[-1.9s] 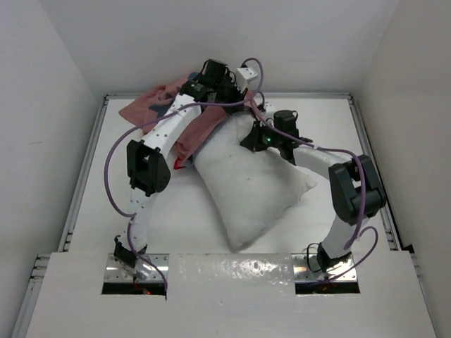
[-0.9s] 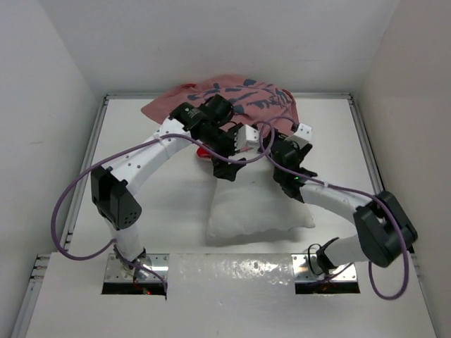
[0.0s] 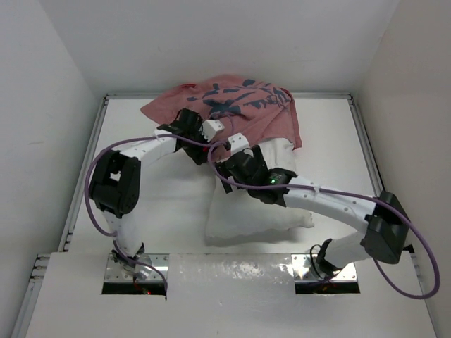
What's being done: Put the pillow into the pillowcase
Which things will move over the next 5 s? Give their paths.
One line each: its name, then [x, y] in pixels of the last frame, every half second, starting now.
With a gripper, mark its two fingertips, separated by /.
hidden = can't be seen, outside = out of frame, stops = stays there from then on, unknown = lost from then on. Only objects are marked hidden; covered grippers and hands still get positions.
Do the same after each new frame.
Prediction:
white pillow: [255, 182] [255, 178] [244, 160] [243, 147] [243, 136] [239, 145] [235, 154] [234, 158] [230, 158] [221, 160] [213, 161]
red and pink patterned pillowcase: [229, 113] [229, 113] [230, 111] [194, 116] [159, 121] [158, 122] [157, 123] [158, 125] [159, 123] [160, 119] [161, 116]
robot's left gripper: [196, 148]/[206, 161] [213, 157]/[216, 164] [219, 150]/[220, 151] [218, 109]/[219, 111] [212, 128]/[215, 135] [221, 120]/[231, 137] [246, 111]/[260, 123] [224, 97]/[235, 109] [216, 101]/[232, 113] [223, 106]/[224, 107] [234, 109]/[235, 110]
robot's right gripper: [227, 177]/[252, 165] [239, 175]/[248, 173] [233, 141]/[233, 141] [238, 79]/[239, 79] [234, 107]/[235, 107] [230, 146]/[254, 138] [254, 145]/[277, 142] [251, 138]/[273, 137] [247, 131]/[266, 132] [235, 138]/[236, 138] [222, 135]/[223, 135]

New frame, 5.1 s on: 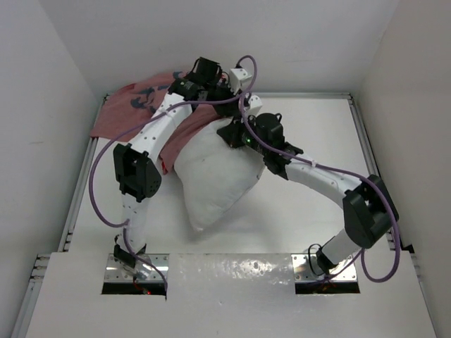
white pillow: [211, 161] [226, 166] [228, 170] [229, 170] [229, 170] [229, 170] [227, 171] [225, 173] [209, 156] [174, 89] [163, 44]
red and pink patterned pillowcase: [161, 115] [183, 116] [205, 113] [219, 113] [222, 113] [222, 113] [221, 114] [219, 116] [216, 106] [215, 79] [221, 77]
robot's left gripper: [239, 112]/[241, 114] [245, 117]/[245, 118] [252, 138]/[252, 139] [227, 131]/[229, 152] [188, 143]/[195, 154] [167, 147]/[180, 150] [179, 155]/[189, 157] [186, 161]/[187, 161] [177, 150]/[177, 150] [121, 32]/[122, 32] outside
robot's right gripper: [219, 130]/[220, 129] [231, 130]/[231, 130] [247, 136]/[247, 136] [232, 160]/[255, 151] [293, 146]/[303, 146] [275, 137]/[288, 140] [271, 144]/[280, 147] [274, 143]/[275, 143] [267, 141]/[267, 141] [308, 41]/[308, 41] [310, 1]/[310, 1]

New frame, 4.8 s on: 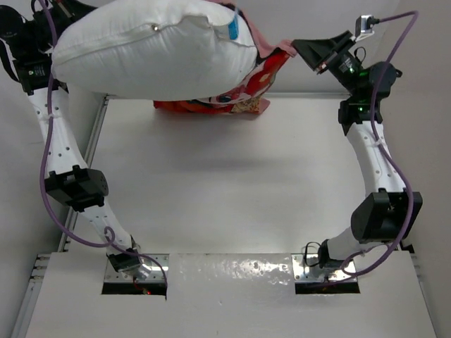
white pillow: [163, 52] [162, 34] [178, 73] [179, 74] [178, 72] [192, 50] [199, 32] [193, 35] [195, 36] [198, 36] [193, 46]
red and pink patterned pillowcase: [215, 74] [229, 81] [219, 114] [219, 115] [219, 115] [201, 103] [220, 87] [198, 99] [201, 99] [204, 99] [196, 98]
robot's left gripper: [115, 12]/[115, 12] [103, 7]/[104, 7] [133, 93]/[134, 92] [137, 104]/[138, 103] [140, 105]/[141, 105] [125, 49]/[125, 48] [112, 16]/[112, 15] outside outside outside [120, 27]/[121, 27]
robot's right gripper: [296, 40]/[296, 40] outside [264, 75]/[264, 75] [254, 77]/[254, 78] [257, 72]/[258, 72] [272, 66]/[272, 67] outside [290, 30]/[291, 31] [306, 12]/[306, 12] [335, 14]/[335, 14] [318, 49]/[319, 49]

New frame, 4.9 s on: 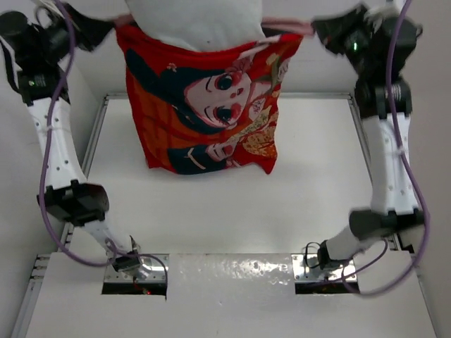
white pillow: [199, 37] [171, 78] [144, 111] [130, 103] [124, 100] [128, 95] [154, 77] [189, 49] [197, 50] [194, 40] [206, 57]
red and pink patterned pillowcase: [206, 99] [163, 97] [127, 93] [126, 86] [125, 83] [130, 85] [150, 93] [215, 103] [223, 108] [216, 91] [225, 104]
robot's left gripper: [113, 21]/[114, 21] outside outside outside outside outside outside outside outside outside outside
robot's right gripper: [317, 21]/[318, 21] outside [231, 118]/[243, 114] [190, 202]/[200, 185] [143, 168]/[159, 150] [149, 141]/[150, 141] [206, 101]/[207, 101] [293, 14]/[294, 14] [285, 42]/[287, 42] [290, 49]/[292, 48] [310, 23]/[312, 23]

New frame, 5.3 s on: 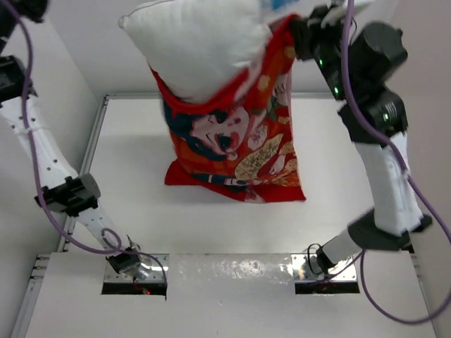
white pillow: [211, 73] [282, 91] [279, 111] [240, 95] [260, 98] [265, 109] [266, 111] [265, 111] [266, 111] [270, 111] [265, 97]
red and pink patterned pillowcase: [233, 120] [290, 127] [279, 149] [248, 132] [276, 133] [284, 140] [285, 142] [285, 142] [285, 142] [288, 142] [275, 149]
robot's left gripper: outside [96, 2]/[97, 3] [152, 48]/[159, 52] [156, 50]/[167, 57] [141, 40]/[156, 51] [216, 77]/[217, 100] [210, 77]/[213, 105] [193, 79]/[195, 88] [217, 111]/[218, 126] [229, 117]/[228, 127] [221, 84]/[222, 86]
robot's right gripper: [299, 18]/[301, 17] [318, 37]/[320, 37] [237, 37]/[238, 37] [219, 12]/[220, 12] [304, 13]/[306, 12] [269, 39]/[271, 38] [269, 42]/[270, 41] [269, 42]/[271, 41] [269, 42]/[270, 41] [273, 42]/[275, 42] [256, 60]/[257, 59]

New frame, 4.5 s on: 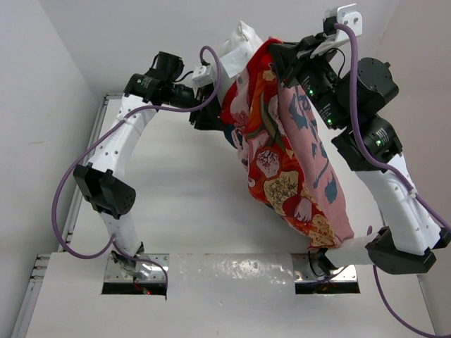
white pillow: [270, 111] [265, 96] [234, 86] [221, 100] [221, 101] [192, 115] [172, 125] [173, 127] [174, 129] [183, 126] [214, 107]
red and pink patterned pillowcase: [288, 142] [275, 149] [207, 131] [182, 115] [191, 125] [182, 141] [176, 151] [176, 151] [176, 151] [184, 143] [213, 110]
robot's left gripper: [230, 118]/[228, 129] [217, 73]/[218, 75] [203, 25]/[204, 28] [193, 26]/[195, 29] [176, 13]/[178, 17] [177, 38]/[179, 42] [179, 50]/[181, 53] [171, 45]/[173, 47] [169, 44]/[171, 47] [168, 44]/[171, 46] [152, 11]/[155, 14]
robot's right gripper: [273, 42]/[275, 41] [250, 66]/[252, 65] [248, 128]/[273, 103] [319, 121]/[327, 121] [269, 109]/[281, 112] [222, 120]/[236, 116] [204, 135]/[217, 132] [220, 134]/[226, 134] [223, 141]/[231, 141] [213, 149]/[214, 150] [250, 66]/[251, 65]

